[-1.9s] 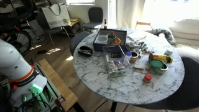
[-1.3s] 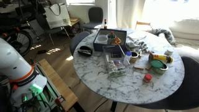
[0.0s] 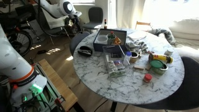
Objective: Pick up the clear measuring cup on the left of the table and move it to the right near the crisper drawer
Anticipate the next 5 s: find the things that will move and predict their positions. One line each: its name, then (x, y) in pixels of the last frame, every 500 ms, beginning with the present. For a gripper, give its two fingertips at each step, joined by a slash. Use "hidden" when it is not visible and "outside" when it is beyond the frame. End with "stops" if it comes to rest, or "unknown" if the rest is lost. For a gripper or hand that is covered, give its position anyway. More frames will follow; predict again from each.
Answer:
small clear measuring cup: (97, 33) (97, 33) (97, 33) (97, 33) (97, 33) (97, 33) (97, 33) (98, 33) (97, 32) (99, 28) (102, 24)
gripper: (82, 33)/(81, 30) (83, 33)/(82, 30) (88, 35)/(87, 31) (93, 37)/(91, 33) (97, 37)/(95, 34) (99, 39)/(97, 35) (100, 37)/(99, 35) (101, 37)/(100, 36) (98, 35)/(97, 34) (98, 32)/(97, 31) (99, 25)/(98, 24)

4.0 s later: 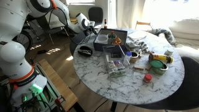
small clear measuring cup: (97, 32) (99, 28) (102, 24) (106, 21) (107, 25) (99, 41) (94, 54) (94, 62) (97, 67) (104, 69) (105, 70)
gripper: (98, 35)/(97, 34) (98, 32)/(97, 31) (99, 25)/(98, 24) (104, 22)/(104, 21) (107, 26)/(108, 25) (100, 40)/(103, 39) (88, 55)/(91, 54) (92, 60)/(94, 58) (94, 65)/(96, 64) (100, 68)/(102, 67) (100, 67)/(105, 64)

